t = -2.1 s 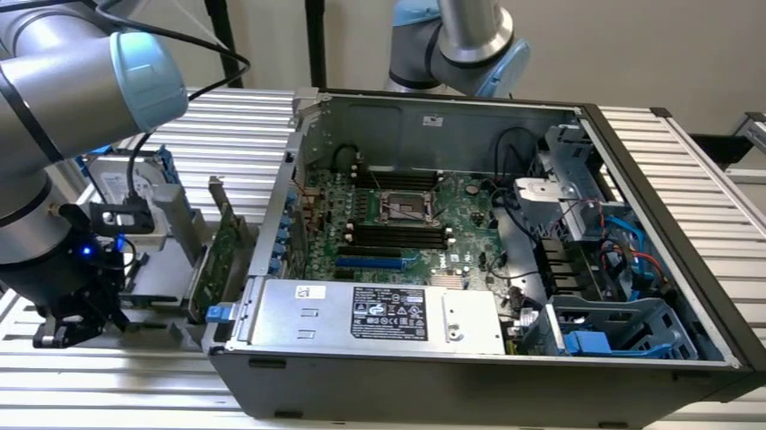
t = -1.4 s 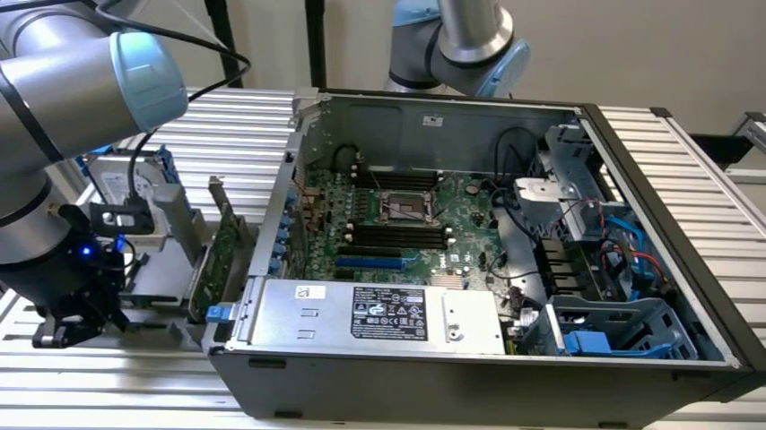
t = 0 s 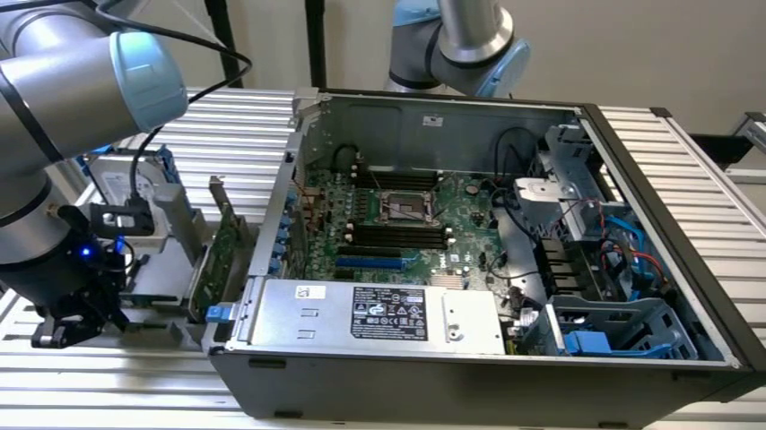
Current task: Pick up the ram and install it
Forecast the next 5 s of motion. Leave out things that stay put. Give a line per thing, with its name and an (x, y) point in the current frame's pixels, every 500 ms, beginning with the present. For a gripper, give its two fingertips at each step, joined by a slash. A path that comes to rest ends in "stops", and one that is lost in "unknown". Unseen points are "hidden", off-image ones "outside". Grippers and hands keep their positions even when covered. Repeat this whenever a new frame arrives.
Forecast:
green RAM stick: (113, 325) (107, 321) (98, 314) (87, 306) (80, 296) (73, 285) (66, 272) (78, 259) (91, 245) (104, 232) (125, 221)
gripper: (130, 346)/(130, 346) (128, 342)/(128, 342) (122, 335)/(122, 335) (114, 325)/(114, 325) (107, 315)/(107, 315) (103, 303)/(103, 303) (106, 289)/(106, 289) (119, 273)/(119, 273) (133, 255)/(133, 255) (156, 236)/(156, 236) (183, 225)/(183, 225)

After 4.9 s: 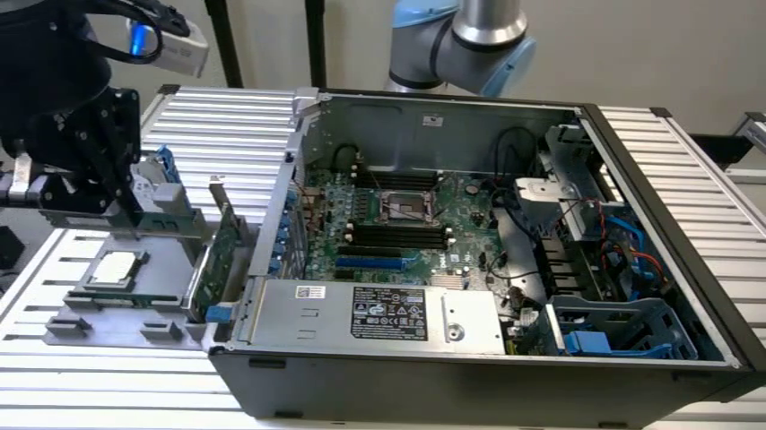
green RAM stick: (120, 221) (144, 220) (170, 218) (196, 215) (224, 212) (253, 208) (281, 205) (302, 201) (323, 197) (344, 193) (357, 188)
gripper: (177, 227)/(177, 227) (206, 221)/(206, 221) (234, 216)/(234, 216) (261, 210)/(261, 210) (287, 204)/(287, 204) (313, 199)/(313, 199) (336, 194)/(336, 194) (358, 188)/(358, 188) (374, 182)/(374, 182) (385, 176)/(385, 176) (393, 169)/(393, 169)

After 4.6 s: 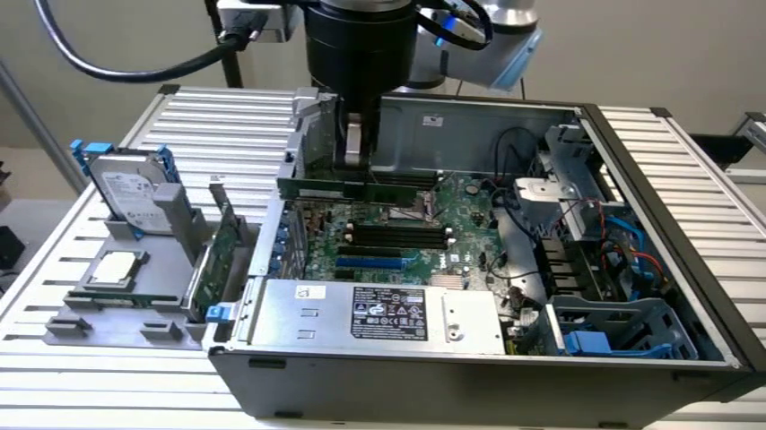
green RAM stick: (348, 192) (360, 187) (370, 182) (378, 180) (387, 178) (395, 176) (403, 174) stops
gripper: (387, 174)/(387, 174) (394, 168)/(394, 168) (400, 163)/(400, 163) (404, 159)/(404, 159) (406, 155)/(406, 155) (410, 151)/(410, 151) stops

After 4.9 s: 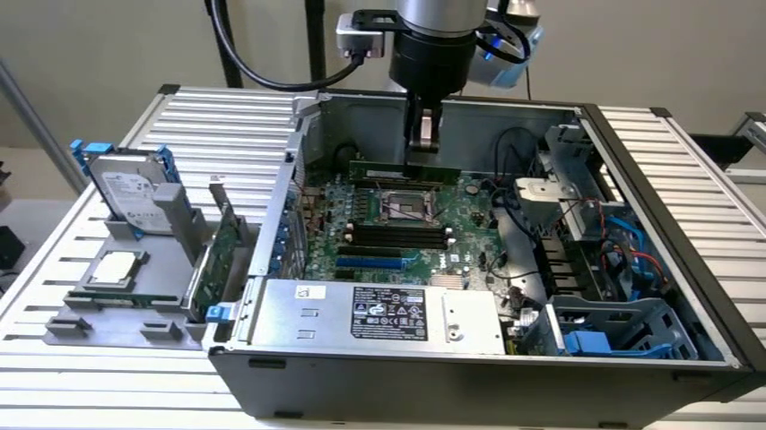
green RAM stick: (405, 173) (404, 178) (403, 183) (402, 188) (401, 192) (401, 199) (400, 205) (400, 211) (400, 216) (400, 221) (400, 226)
gripper: (414, 151)/(414, 151) (413, 155)/(413, 155) (411, 160)/(411, 160) (409, 165)/(409, 165) (408, 169)/(408, 169) (407, 174)/(407, 174) (405, 181)/(405, 181) (404, 186)/(404, 186) (405, 191)/(405, 191) (405, 195)/(405, 195) (404, 200)/(404, 200)

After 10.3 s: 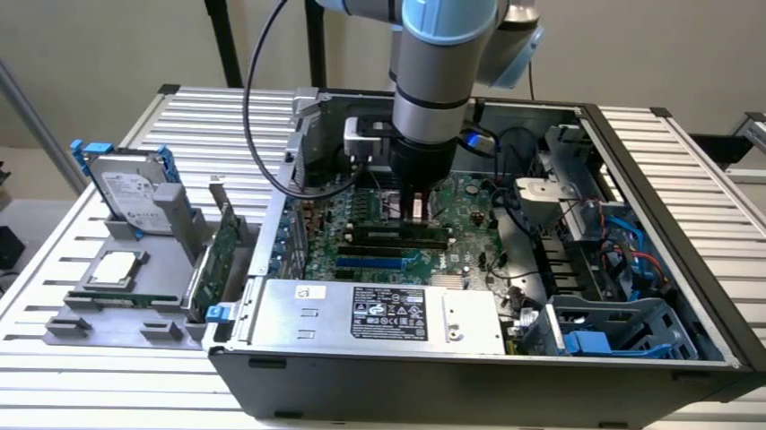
gripper: (403, 208)/(403, 208) (403, 210)/(403, 210) (398, 184)/(412, 226) (399, 179)/(413, 222) (402, 179)/(413, 210) (406, 197)/(406, 197) stops

